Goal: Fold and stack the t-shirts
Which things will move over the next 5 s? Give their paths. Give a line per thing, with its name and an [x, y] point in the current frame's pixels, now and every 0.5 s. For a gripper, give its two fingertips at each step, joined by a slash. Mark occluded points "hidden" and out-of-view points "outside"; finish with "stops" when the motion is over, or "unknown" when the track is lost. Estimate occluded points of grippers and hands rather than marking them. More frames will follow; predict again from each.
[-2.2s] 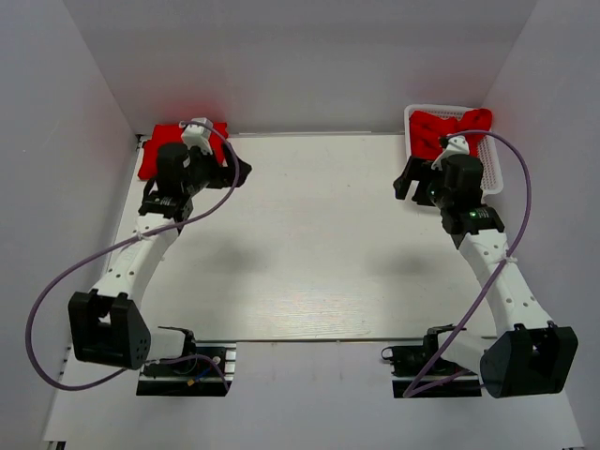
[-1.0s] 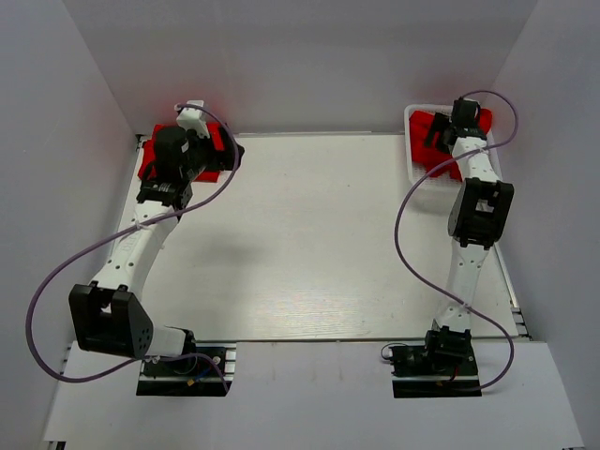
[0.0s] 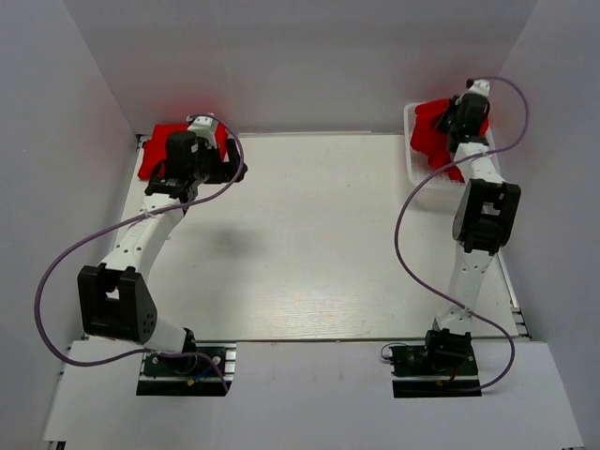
red t-shirt: [444, 133] [425, 87] [342, 161] [293, 215] [292, 225] [292, 225] [292, 225] [292, 225] [291, 223] [292, 197] [324, 134]
robot's left gripper: [218, 167]/[246, 167] [210, 182]/[239, 179] [201, 195]/[231, 190] [196, 216]/[226, 210] [230, 231]/[255, 226] [247, 223]/[264, 220] [261, 223]/[261, 223] [262, 214]/[262, 214] [261, 209]/[261, 209] [252, 157]/[252, 157] [181, 72]/[181, 72]
robot's right gripper: [442, 117]/[443, 117] [432, 50]/[434, 50] [321, 109]/[321, 108] [348, 179]/[373, 176] [354, 194]/[381, 187] [322, 204]/[344, 192] [299, 205]/[321, 191] [305, 204]/[321, 197] [316, 196]/[316, 196] [377, 128]/[377, 128] [495, 74]/[495, 74]

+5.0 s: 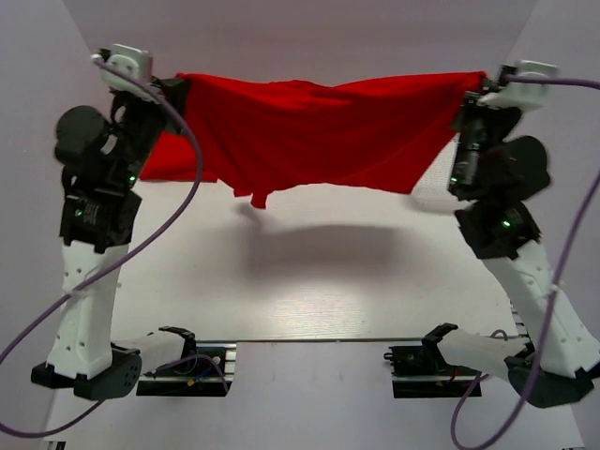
red t-shirt: [323, 133] [342, 179] [295, 213] [269, 230] [267, 230] [265, 230] [296, 218] [313, 212] stops
robot's left gripper: [187, 76]/[187, 76] [154, 59]/[154, 59] [223, 153]/[251, 155] [225, 154]/[253, 155] [217, 200]/[246, 198] [216, 193]/[245, 189] [218, 203]/[246, 199] [229, 258]/[256, 255] [249, 305]/[276, 306] [248, 321]/[270, 325] [257, 308]/[257, 308]
robot's right gripper: [485, 77]/[485, 77] [570, 71]/[570, 71] [376, 143]/[400, 140] [357, 152]/[386, 146] [311, 217]/[334, 207] [317, 228]/[341, 220] [359, 206]/[385, 206] [351, 203]/[377, 201] [363, 197]/[392, 195] [373, 197]/[404, 199] [385, 223]/[415, 227]

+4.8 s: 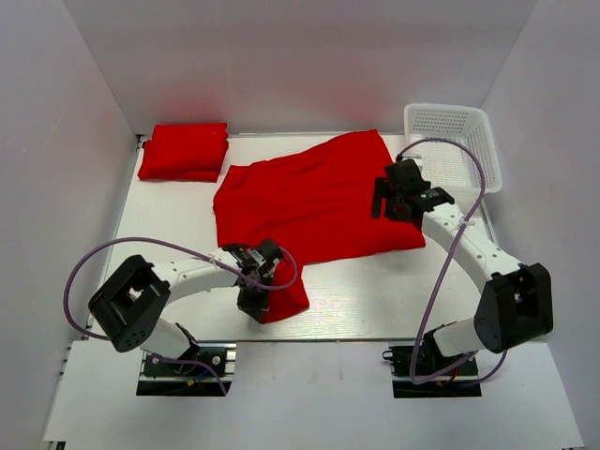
red t-shirt: [313, 212] [313, 210] [313, 210] [313, 210] [315, 206] [324, 182] [327, 161] [303, 189] [340, 261] [312, 244] [304, 228]
robot's left gripper: [260, 318]/[260, 318] [245, 292]/[245, 292] [252, 290]/[252, 290] [255, 286]/[255, 286] [260, 281]/[260, 281] [265, 173]/[265, 173] [185, 66]/[185, 66] [14, 34]/[14, 34] [265, 65]/[265, 65] [243, 148]/[243, 148] [236, 131]/[236, 131]
robot's right gripper: [380, 212]/[410, 214] [398, 240]/[426, 248] [406, 236]/[428, 245] [406, 239]/[426, 249] [414, 241]/[414, 241] [423, 180]/[423, 180] [499, 84]/[499, 84] [587, 111]/[587, 111] [414, 140]/[414, 140] [375, 170]/[375, 170] [382, 147]/[382, 147]

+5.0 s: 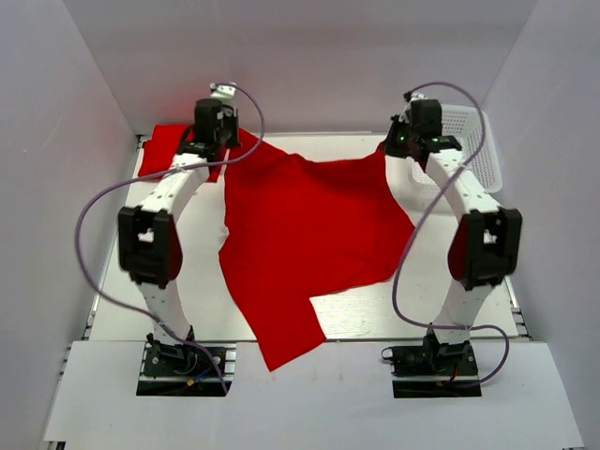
red t-shirt: [305, 230] [295, 179] [300, 200] [307, 244] [306, 243] [311, 219] [313, 224] [314, 228] stops
robot's left gripper: [236, 131]/[236, 131] [156, 89]/[156, 89] [23, 84]/[23, 84] [163, 64]/[163, 64] [227, 140]/[227, 140] [232, 145]/[232, 145] [232, 170]/[232, 170] [237, 210]/[237, 210] [230, 238]/[251, 234] [235, 194]/[259, 190] [246, 189]/[268, 185]
robot's right gripper: [382, 147]/[382, 147] [455, 107]/[455, 107] [543, 129]/[543, 129] [438, 136]/[438, 136] [385, 162]/[385, 162] [382, 142]/[382, 142] [390, 132]/[390, 132] [396, 143]/[396, 143] [395, 166]/[402, 166] [371, 156]/[397, 153] [342, 163]/[365, 160]

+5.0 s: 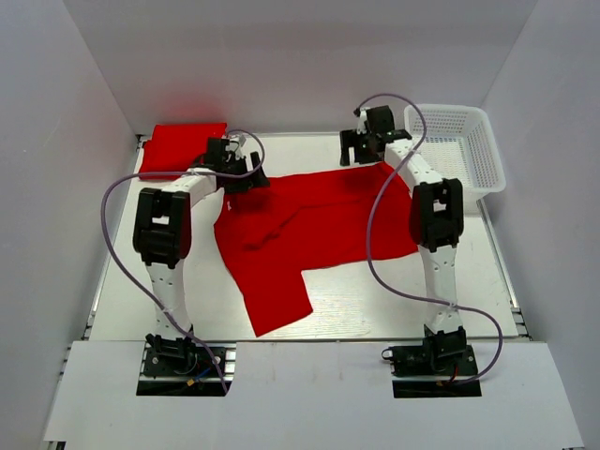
red t-shirt: [314, 231] [309, 222] [307, 209] stops
robot's left gripper: [246, 189]/[268, 185] [239, 182]/[262, 175] [249, 162]/[270, 158] [243, 141]/[267, 144] [262, 197]/[287, 208] [234, 266]/[265, 266] [220, 296]/[249, 284] [221, 298]/[237, 291] [234, 280]/[234, 280] [234, 276]/[234, 276] [239, 273]/[239, 273]
robot's right gripper: [342, 163]/[365, 160] [354, 168]/[376, 171] [360, 163]/[382, 167] [354, 140]/[379, 136] [374, 186]/[402, 187] [394, 227]/[422, 233] [402, 226]/[430, 235] [404, 225]/[432, 234] [404, 229]/[433, 239] [404, 233]/[432, 243] [398, 241]/[415, 250]

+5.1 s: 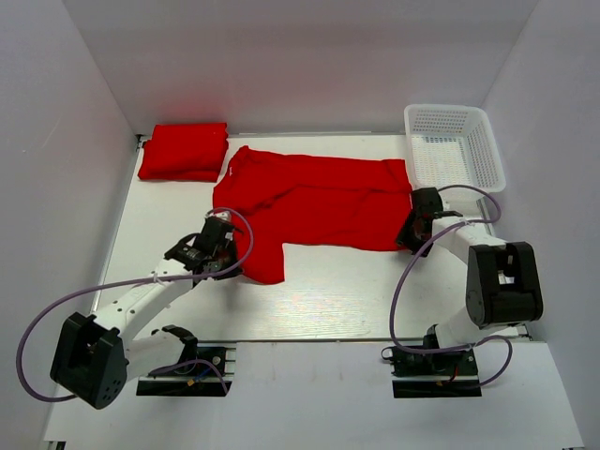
red t-shirt: [307, 206] [307, 211] [311, 228] [319, 221] [317, 208] [318, 201] [318, 202] [318, 202] [320, 199] [326, 197] [327, 217]
robot's left gripper: [239, 271]/[239, 271] [239, 279]/[239, 279] [240, 301]/[240, 301] [262, 227]/[262, 227] [257, 165]/[257, 165] [255, 141]/[255, 141] [246, 160]/[271, 156] [251, 161]/[276, 159] [252, 206]/[276, 203] [271, 167]/[293, 164] [302, 153]/[318, 149]
robot's right gripper: [401, 245]/[413, 252] [411, 253]/[411, 253] [411, 277]/[411, 277] [412, 254]/[412, 254] [419, 218]/[419, 218] [422, 203]/[422, 203] [412, 199]/[423, 202] [391, 196]/[419, 202] [368, 212]/[393, 216] [356, 236]/[381, 238] [281, 293]/[295, 278]

